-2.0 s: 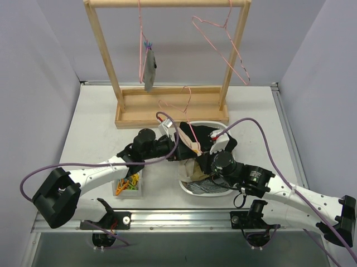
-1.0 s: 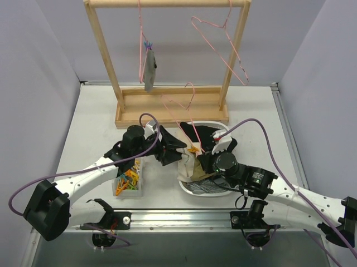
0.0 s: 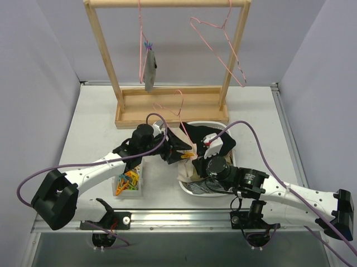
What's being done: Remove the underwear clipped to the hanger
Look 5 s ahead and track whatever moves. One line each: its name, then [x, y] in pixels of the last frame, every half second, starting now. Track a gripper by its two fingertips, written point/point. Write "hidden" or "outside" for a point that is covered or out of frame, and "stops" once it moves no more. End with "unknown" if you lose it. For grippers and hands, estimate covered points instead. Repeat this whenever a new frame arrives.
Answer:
pink wire hanger: [177, 120] [182, 118] [191, 116] [200, 102] [199, 65] [198, 28] [195, 40] [201, 42] [195, 42] [190, 42] [192, 40]
orange clothespin: [187, 155] [189, 153] [170, 152] [135, 165] [134, 166] stops
robot's left gripper: [187, 156]/[192, 147] [189, 154]/[189, 154] [164, 147]/[165, 147] [132, 166]/[132, 166] [117, 167]/[135, 162] [115, 164]/[135, 158] [116, 161]/[136, 155] [115, 155]/[135, 149] [115, 150]/[135, 144] [106, 149]/[125, 142] [103, 150]/[122, 142]
robot's right gripper: [194, 160]/[194, 160] [196, 158]/[196, 158] [204, 156]/[204, 156] [209, 147]/[209, 147] [207, 112]/[207, 112] [205, 68]/[205, 68] [202, 78]/[203, 78] [202, 100]/[224, 97] [177, 142]/[196, 135] [157, 100]/[181, 91] [132, 67]/[158, 62]

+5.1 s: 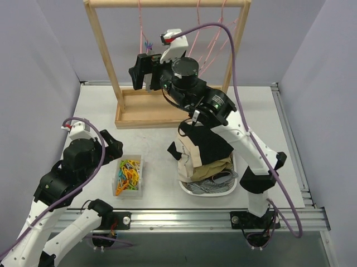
pink wire hanger: [192, 40] [199, 38] [199, 38] [198, 38] [198, 38] [200, 38] [197, 38] [201, 38] [201, 39] [197, 40] [200, 40]
pink wire hanger: [143, 43] [147, 41] [158, 40] [169, 39] [171, 39] [174, 41] [177, 42] [175, 42] [176, 42] [172, 40] [168, 39]
grey underwear: [150, 70] [146, 68] [158, 65] [171, 62] [168, 66] [174, 69] [170, 69] [173, 69] [171, 67] [170, 69] [162, 67]
purple clothespin: [148, 47] [144, 44] [154, 41] [166, 38] [167, 40] [172, 46] [175, 46] [172, 45] [173, 46] [164, 46] [163, 44]
teal clothespin: [148, 44] [143, 42] [153, 38] [165, 36] [167, 38] [171, 43] [174, 44] [172, 43] [173, 43] [164, 44] [162, 42]
robot's right gripper: [131, 69]/[156, 65] [148, 68]/[160, 68] [159, 76]/[164, 76] [166, 77]/[174, 76] [168, 77]/[173, 76] [167, 78]/[180, 76] [172, 78]/[178, 77] [171, 76]/[177, 74] [172, 78]/[186, 74] [182, 75]/[182, 75] [179, 74]/[179, 73]

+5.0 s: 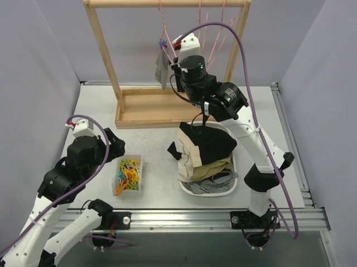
pink wire hanger: [201, 40] [195, 41] [197, 41] [193, 44] [194, 44] [196, 44] [196, 45] [195, 45] [196, 45] stops
pink wire hanger: [168, 39] [168, 40] [171, 43] [174, 48] [170, 47] [166, 46] [164, 46] [167, 43] [170, 37] [172, 34] [172, 33]
grey underwear: [162, 67] [157, 69] [160, 73] [161, 82] [166, 81] [170, 80] [175, 71] [178, 56] [177, 51] [179, 47] [181, 47]
purple clothespin: [163, 44] [158, 44] [158, 48] [162, 58] [167, 57] [172, 56] [177, 50] [180, 36] [181, 27] [183, 23] [183, 24]
teal clothespin: [162, 42] [157, 42] [157, 46] [162, 55] [166, 54] [171, 53] [177, 47] [180, 34] [182, 24] [184, 19] [184, 21]
robot's left gripper: [104, 148]/[124, 141] [104, 148]/[123, 141] [104, 147]/[124, 141] [105, 146]/[124, 140] [108, 141]/[128, 134] [110, 75]/[133, 69] [144, 62]/[166, 62] [142, 76]/[163, 80] [144, 80]/[165, 86] [158, 81]/[158, 81] [158, 77]/[158, 77]
robot's right gripper: [179, 74]/[180, 74] [180, 63]/[180, 63] [183, 61]/[184, 61] [187, 53]/[188, 53] [165, 86]/[182, 79] [217, 107]/[239, 106] [213, 130]/[234, 129] [215, 132]/[236, 130] [215, 133]/[235, 131] [219, 133]/[227, 132] [220, 132]/[226, 132]

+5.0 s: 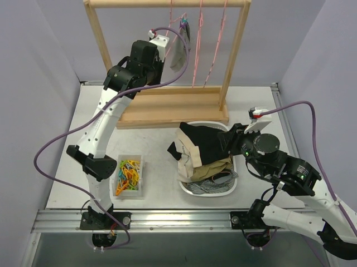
pink wire hanger: [172, 33] [155, 30] [143, 55] [136, 90] [141, 112] [150, 115] [204, 144] [200, 135] [147, 105] [196, 140] [200, 143]
grey underwear: [181, 47] [166, 41] [158, 68] [158, 104] [174, 130] [169, 125] [218, 146] [220, 139] [163, 106] [194, 136] [194, 137]
purple clothespin: [183, 24] [166, 17] [155, 48] [157, 92] [162, 115] [167, 116] [219, 150] [216, 132] [170, 89] [214, 133] [220, 139]
teal clothespin: [184, 21] [167, 12] [158, 39] [166, 77] [174, 101] [177, 102] [228, 138] [221, 123] [170, 84] [217, 131] [222, 135]
robot's left gripper: [158, 77]/[158, 77] [146, 72]/[146, 73] [131, 107]/[131, 107] [128, 150]/[129, 151] [132, 169]/[132, 170] [135, 158]/[135, 158] [192, 193]/[192, 193] [181, 179]/[181, 179] [140, 158]/[140, 158] [173, 182]/[173, 182] [177, 188]/[178, 188]
robot's right gripper: [220, 132]/[226, 132] [220, 132]/[227, 131] [215, 131]/[233, 129] [227, 124]/[246, 125] [241, 123]/[260, 126] [242, 126]/[261, 129] [242, 127]/[262, 131] [243, 128]/[263, 132] [240, 128]/[260, 131] [239, 128]/[259, 131] [227, 136]/[248, 141]

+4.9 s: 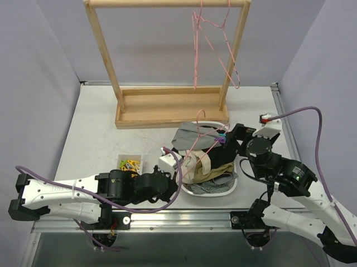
pink wire hanger: [201, 143] [194, 143] [192, 146] [200, 151] [199, 150] [200, 152] [200, 151] [198, 151] [188, 142] [185, 135] [150, 113]
purple clothespin: [220, 140] [217, 138] [215, 140] [219, 145] [220, 144] [221, 147] [221, 147] [221, 148] [222, 148] [228, 147] [204, 155]
teal clothespin: [223, 135] [221, 135] [219, 137] [223, 143] [222, 140] [222, 140] [223, 140] [223, 140] [223, 141] [230, 139] [205, 146]
robot's left gripper: [178, 187]/[178, 187] [174, 187]/[174, 188] [170, 187]/[170, 187] [175, 192]/[175, 192] [175, 192]/[175, 192] [176, 193]/[176, 193] [176, 193]/[176, 193] [174, 192]/[174, 193] [169, 186]/[170, 186] [168, 179]/[168, 179] [149, 165]/[150, 165]
robot's right gripper: [229, 133]/[251, 137] [221, 139]/[237, 148] [218, 129]/[227, 139] [222, 138]/[229, 149] [223, 143]/[230, 154] [222, 143]/[225, 151] [222, 144]/[223, 145] [222, 145]/[222, 146] [222, 145]/[223, 146] [230, 141]/[231, 143] [214, 148]/[216, 148]

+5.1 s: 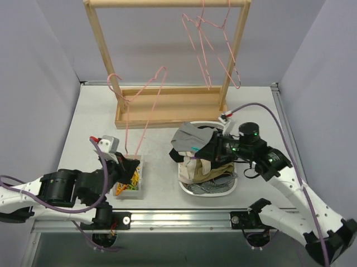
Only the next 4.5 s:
pink wire hanger: [138, 106] [113, 96] [102, 92] [106, 87] [126, 70] [147, 40] [153, 31] [157, 41] [155, 44] [156, 45]
purple clothespin: [195, 158] [149, 166] [132, 173] stops
teal clothespin: [196, 149] [148, 158] [130, 165] [127, 167] stops
robot's left gripper: [139, 160]/[139, 160] [122, 152]/[122, 152] [115, 149]/[115, 149] [116, 148]/[116, 148] [128, 131]/[129, 131] [140, 84]/[140, 84] [148, 79]/[148, 79] [140, 88]/[162, 91] [127, 123]/[148, 130] [130, 136]/[148, 146]
robot's right gripper: [196, 154]/[198, 153] [148, 163]/[150, 162] [126, 168]/[131, 165] [131, 166]/[145, 158] [186, 144]/[203, 140] [199, 147]/[216, 143] [207, 148]/[225, 144] [206, 147]/[226, 145] [201, 141]/[222, 139] [213, 128]/[234, 125]

